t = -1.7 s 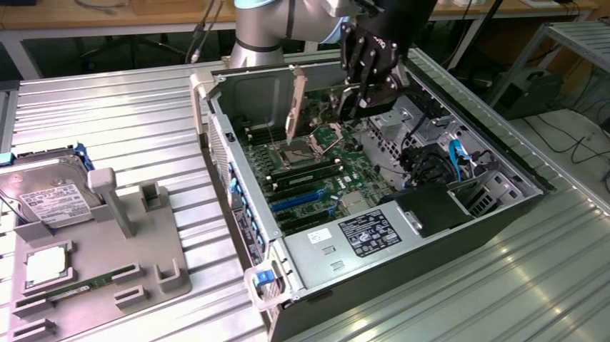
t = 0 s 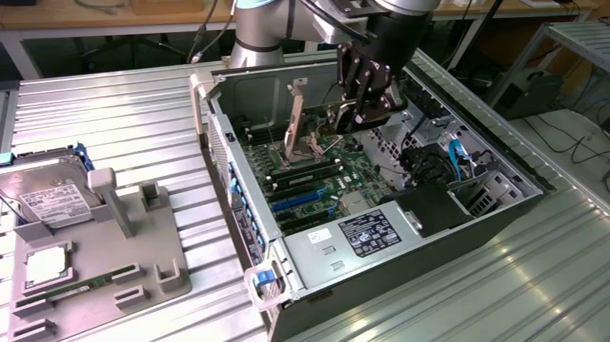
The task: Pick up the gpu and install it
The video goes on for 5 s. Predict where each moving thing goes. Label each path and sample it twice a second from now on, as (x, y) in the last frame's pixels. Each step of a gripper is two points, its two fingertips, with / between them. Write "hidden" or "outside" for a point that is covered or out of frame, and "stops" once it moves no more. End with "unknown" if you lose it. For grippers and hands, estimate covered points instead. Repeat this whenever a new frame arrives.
graphics card with metal bracket: (336, 118) (334, 121) (333, 124) (331, 127) (330, 130) (325, 134) (321, 138) (317, 142) (314, 148) (311, 154) (308, 159)
gripper: (347, 119)/(353, 128) (347, 120)/(353, 129) (345, 122)/(351, 131) (344, 125)/(350, 134) (342, 129)/(348, 138) (340, 132)/(345, 141) (335, 134)/(340, 143) (329, 139)/(334, 148) (326, 143)/(331, 152) (323, 148)/(328, 157) (319, 152)/(323, 161)

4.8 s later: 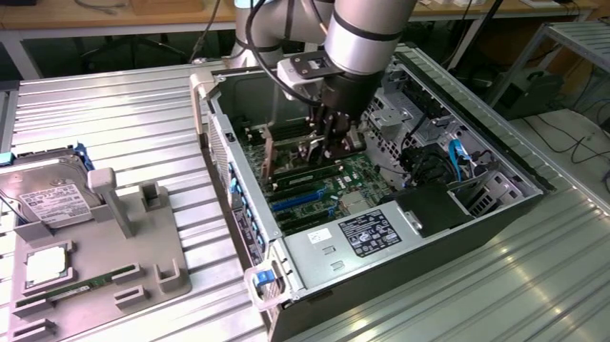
graphics card with metal bracket: (309, 158) (307, 161) (305, 165) (303, 169) (302, 172) (303, 173) (301, 178) (299, 185) (297, 188) stops
gripper: (320, 151)/(325, 160) (317, 154)/(322, 163) (315, 159)/(320, 168) (313, 163)/(317, 172) (312, 167)/(317, 176) (313, 170)/(317, 178) (310, 175)/(314, 184) (308, 183)/(312, 192) (303, 186)/(307, 195) (298, 190)/(302, 199) (298, 191)/(302, 199)

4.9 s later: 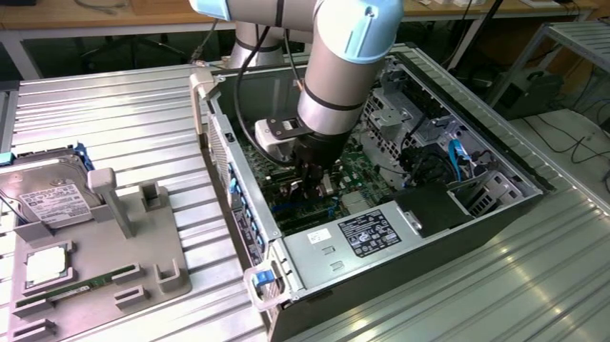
gripper: (298, 191)/(302, 199) (298, 191)/(302, 200) (298, 192)/(302, 200) (298, 192)/(302, 200) (298, 192)/(302, 201) (297, 193)/(301, 202) (297, 193)/(301, 202) (297, 192)/(301, 202) (298, 185)/(304, 197) (300, 177)/(306, 189) (302, 169)/(308, 182)

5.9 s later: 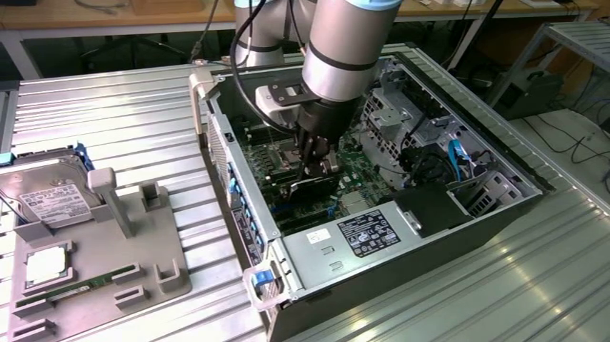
gripper: (305, 175)/(305, 176) (305, 175)/(305, 176) (305, 175)/(305, 175) (303, 176)/(303, 176) (300, 177)/(300, 177) (293, 178)/(293, 179) (282, 180)/(282, 180) (270, 181)/(271, 182) (263, 181)/(263, 181) (261, 179)/(261, 180) (255, 179)/(255, 179)

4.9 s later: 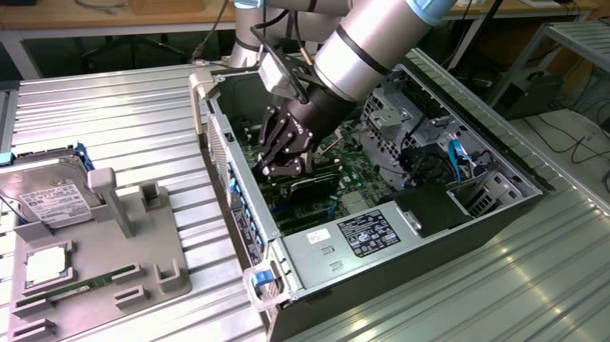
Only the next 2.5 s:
gripper: (255, 179)/(255, 179) (255, 179)/(255, 179) (255, 181)/(255, 181) (261, 178)/(261, 178) (266, 175)/(266, 175) (272, 174)/(272, 174)

